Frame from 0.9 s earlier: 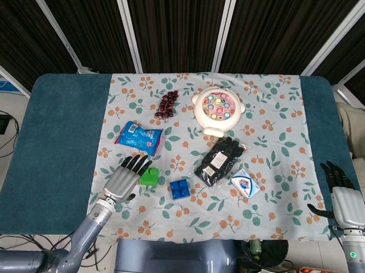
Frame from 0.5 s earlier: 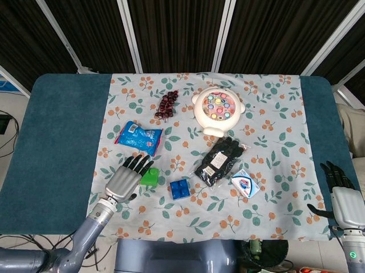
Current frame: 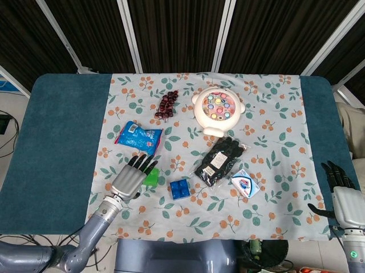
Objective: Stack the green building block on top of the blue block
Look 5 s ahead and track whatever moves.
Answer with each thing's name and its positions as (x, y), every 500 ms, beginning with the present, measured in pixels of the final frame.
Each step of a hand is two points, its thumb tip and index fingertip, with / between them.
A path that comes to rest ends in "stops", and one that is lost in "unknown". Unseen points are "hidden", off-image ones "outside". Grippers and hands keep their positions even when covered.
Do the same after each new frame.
green building block: (149, 177) (149, 177) (149, 178) (155, 177) (165, 174) (173, 174) (177, 175) (178, 176) (180, 178) (181, 180) (181, 182)
left robot hand: (140, 193)/(157, 162) (144, 190)/(158, 164) (148, 188)/(159, 167) (153, 186)/(163, 165) (165, 185)/(172, 161) (172, 185)/(179, 160) (175, 186)/(181, 162) (177, 186)/(183, 162) (179, 188)/(185, 164) (180, 190)/(187, 166) (180, 191)/(188, 166)

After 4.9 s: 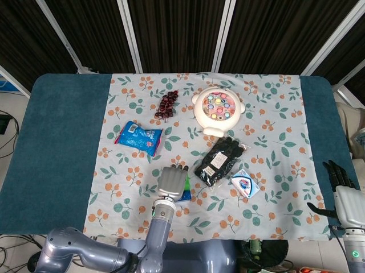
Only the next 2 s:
left robot hand: (180, 191)/(187, 167) (181, 192)/(190, 161) (171, 194)/(184, 156) (131, 180)/(143, 142) (85, 184)/(90, 147)

